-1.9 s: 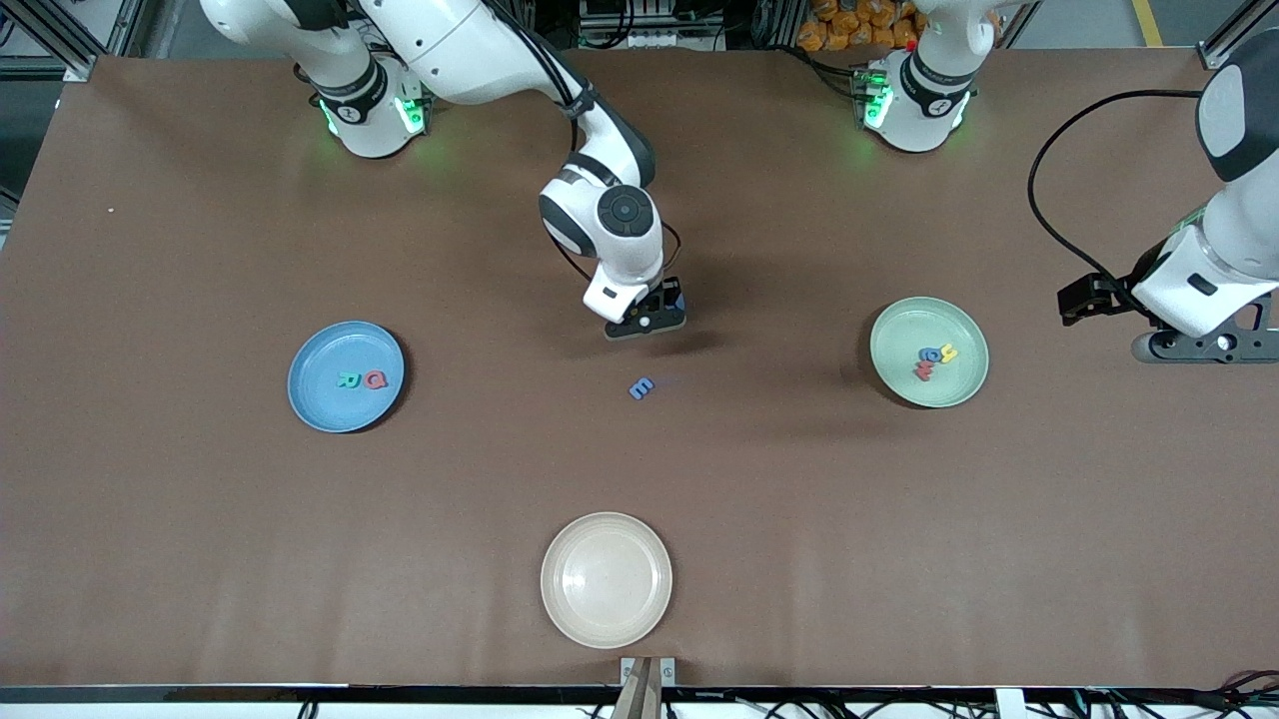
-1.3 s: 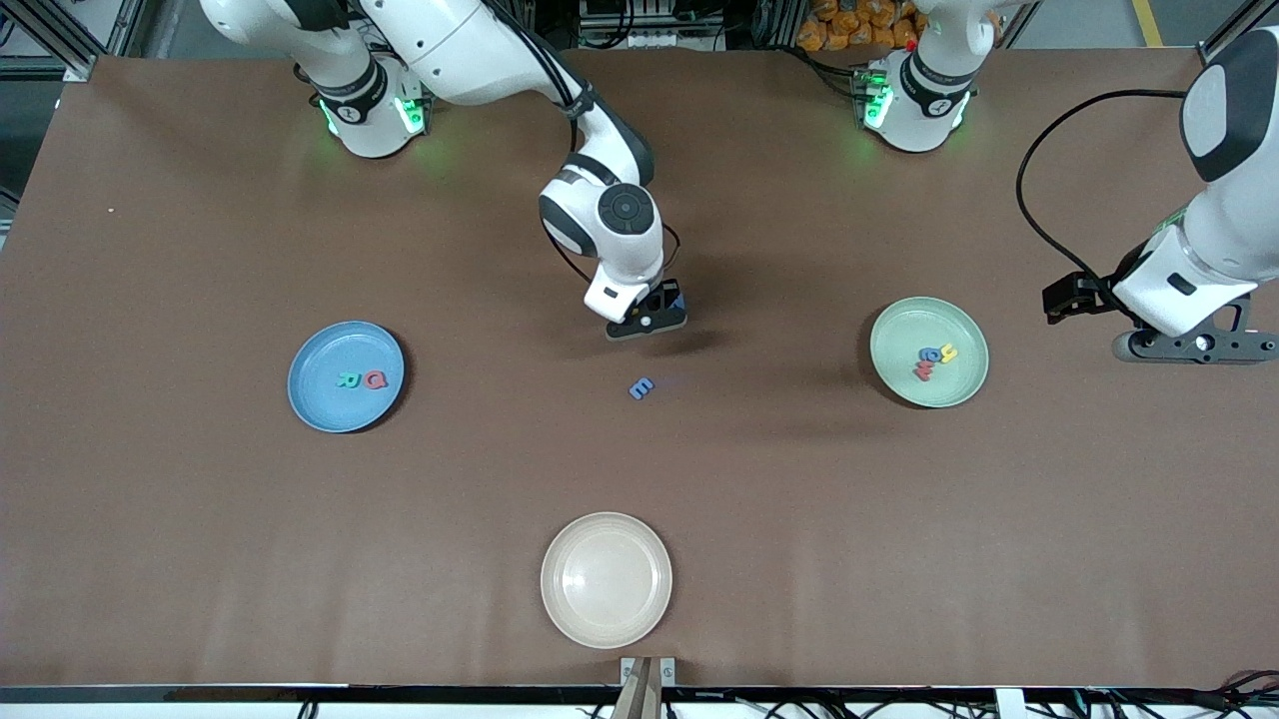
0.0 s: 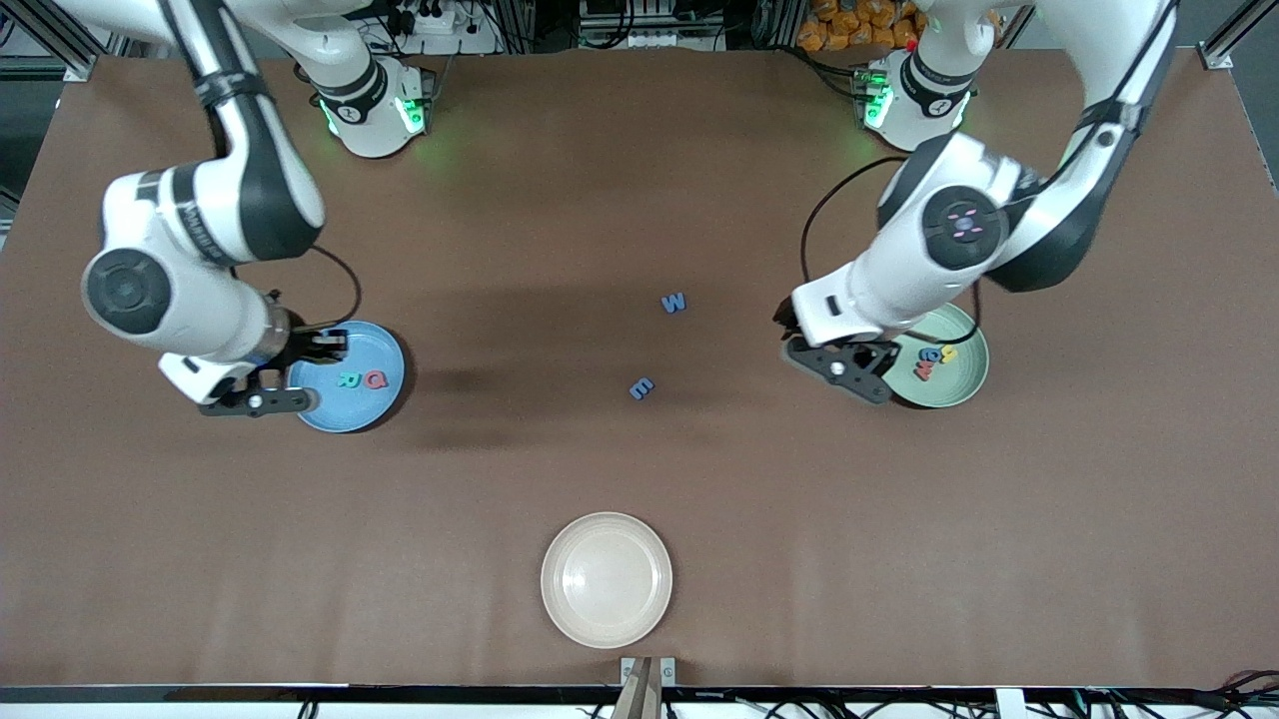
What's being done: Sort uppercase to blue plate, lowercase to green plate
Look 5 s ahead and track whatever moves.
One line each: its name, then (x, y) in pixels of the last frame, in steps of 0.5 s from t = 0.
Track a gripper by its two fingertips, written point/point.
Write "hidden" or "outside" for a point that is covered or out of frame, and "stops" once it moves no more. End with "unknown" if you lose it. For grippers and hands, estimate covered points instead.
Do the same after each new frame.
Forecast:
robot's left gripper: (789, 337)/(846, 367) (706, 344)/(757, 374) (658, 347)/(701, 379) (642, 354)/(682, 387) (639, 370)/(672, 408) (631, 368)/(660, 403) (637, 376)/(664, 408) (632, 374)/(659, 405) (633, 377)/(653, 400) stops
robot's right gripper: (317, 355)/(340, 354) (295, 351)/(315, 350) (274, 356)/(323, 355) (199, 349)/(264, 349) (146, 333)/(221, 330) (142, 321)/(215, 317) (125, 310)/(200, 306) (128, 306)/(202, 301) (131, 306)/(203, 301) (143, 309)/(211, 303) (164, 311)/(227, 306)

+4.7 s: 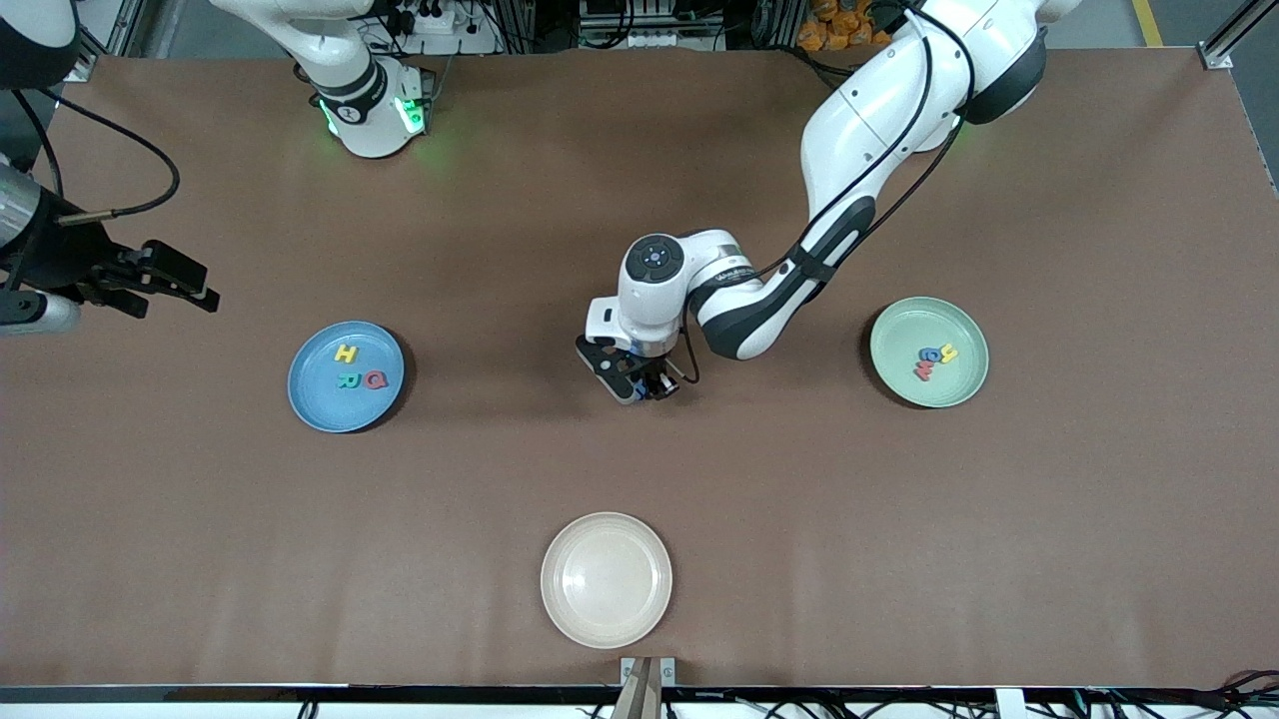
blue letter m: (642, 387) (655, 397) (668, 405) hidden hidden hidden hidden hidden (945, 369) stops
robot's left gripper: (634, 379)/(648, 395) (637, 384)/(646, 394) (681, 398)/(692, 408) (781, 390)/(795, 399) (870, 360)/(886, 367) (919, 351)/(935, 355) (925, 343)/(951, 347) (951, 356)/(1010, 356) (1054, 355)/(1123, 343) (1110, 322)/(1191, 306) (1102, 309)/(1187, 301)
robot's right gripper: (150, 310)/(216, 305) (174, 312)/(237, 309) (192, 317)/(252, 316) (297, 322)/(356, 328) (441, 288)/(505, 294) (560, 268)/(624, 269) (627, 266)/(687, 263) (650, 283)/(703, 276) (652, 291)/(699, 283) (645, 298)/(688, 290) (650, 305)/(688, 296)

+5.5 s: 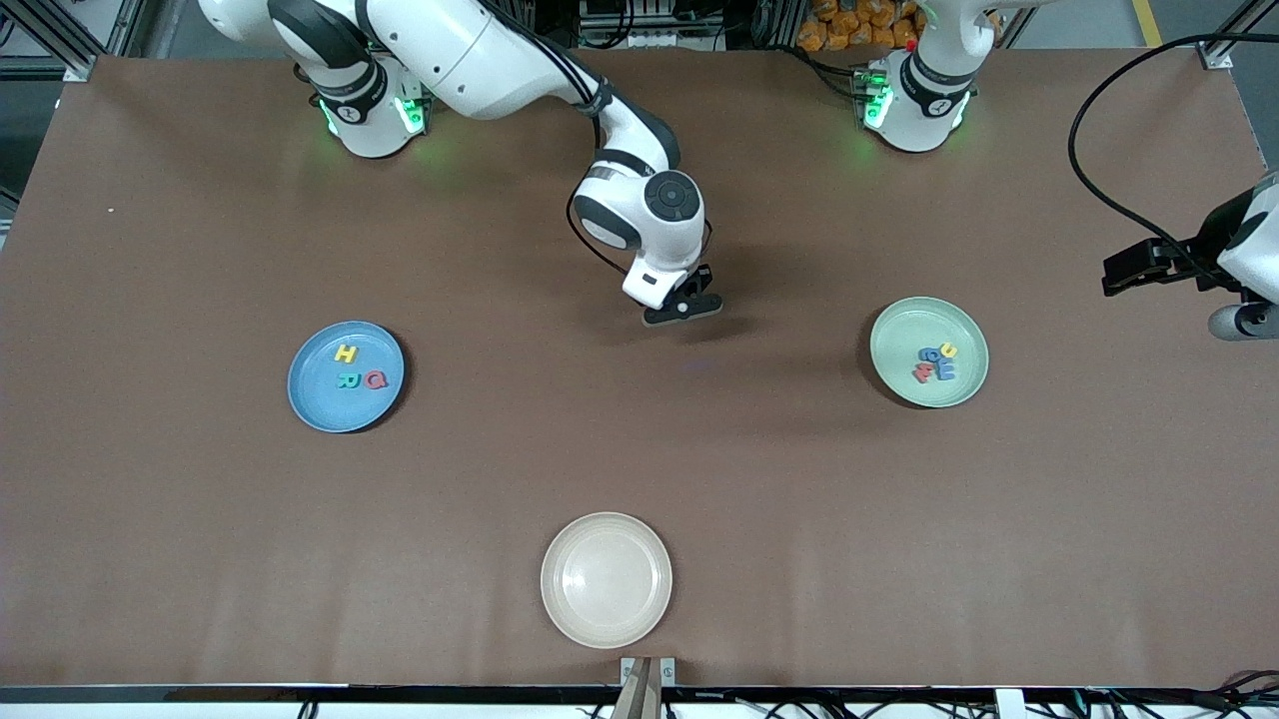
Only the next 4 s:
blue letter W: hidden hidden hidden (428, 369) hidden (321, 398) (336, 409) stops
robot's left gripper: (1109, 290)/(1194, 284) (1090, 276)/(1174, 271) (1086, 274)/(1170, 270) (1080, 272)/(1163, 268) (1079, 277)/(1162, 273) (1083, 277)/(1166, 267) (1130, 261)/(1216, 246) (1123, 249)/(1210, 238) (1123, 247)/(1210, 237)
robot's right gripper: (655, 305)/(681, 300) (659, 311)/(681, 307) (563, 341)/(590, 340) (362, 359)/(390, 360) (284, 363)/(310, 363) (264, 369)/(313, 370) (200, 373)/(266, 375) (144, 332)/(222, 333) (91, 308)/(171, 310)

